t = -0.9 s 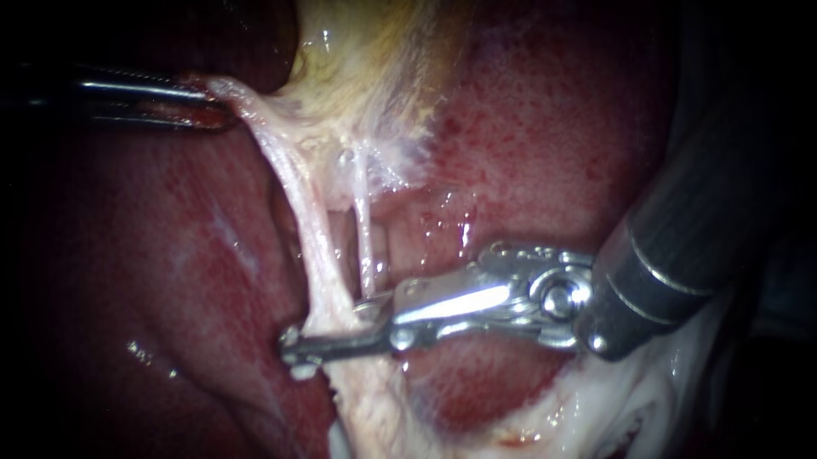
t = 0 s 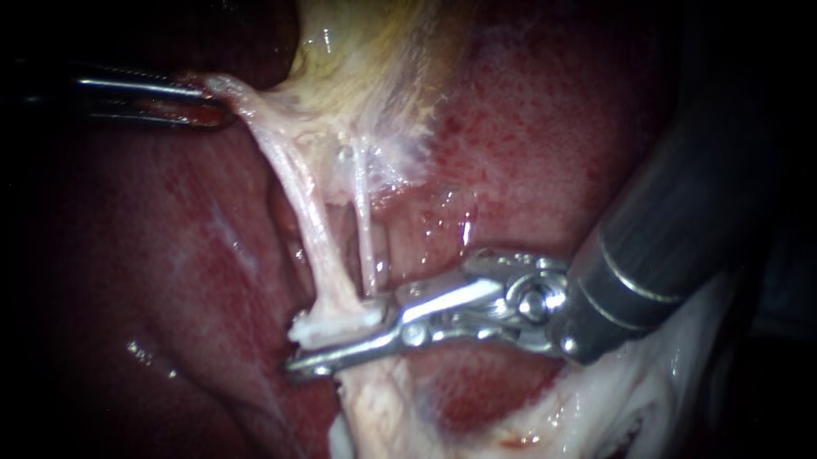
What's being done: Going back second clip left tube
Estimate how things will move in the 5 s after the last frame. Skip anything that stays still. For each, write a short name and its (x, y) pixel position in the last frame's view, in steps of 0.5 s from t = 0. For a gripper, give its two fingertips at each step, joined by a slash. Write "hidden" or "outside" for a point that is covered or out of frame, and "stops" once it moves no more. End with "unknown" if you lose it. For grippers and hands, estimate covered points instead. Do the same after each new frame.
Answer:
white surgical clip: (336, 321) (333, 311) (344, 308) (332, 312) (321, 311) (324, 309) (321, 309) (319, 309) (330, 315) (343, 321) (353, 324)
white surgical clip: (338, 333) (336, 325) (347, 323) (335, 326) (325, 325) (328, 324) (325, 323) (323, 323) (334, 329) (346, 335) (356, 339)
thick pale tissue tube: (313, 219) (310, 219) (314, 218) (309, 217) (304, 217) (305, 217) (303, 217) (303, 217) (318, 221) (338, 229) (352, 235)
left gripper: (227, 88)/(231, 116) (225, 86)/(229, 114) (224, 85)/(228, 113) (223, 83)/(227, 111) (223, 83)/(227, 111) (223, 83)/(226, 111) (220, 84)/(224, 112) (220, 84)/(223, 112) (244, 86)/(249, 114) (266, 99)/(271, 126) (282, 112)/(286, 138)
right gripper: (301, 317)/(288, 372) (314, 297)/(304, 359) (339, 281)/(330, 350) (336, 279)/(326, 350) (313, 286)/(298, 354) (329, 286)/(319, 360) (395, 250)/(392, 332) (473, 224)/(472, 306) (490, 221)/(489, 303) stops

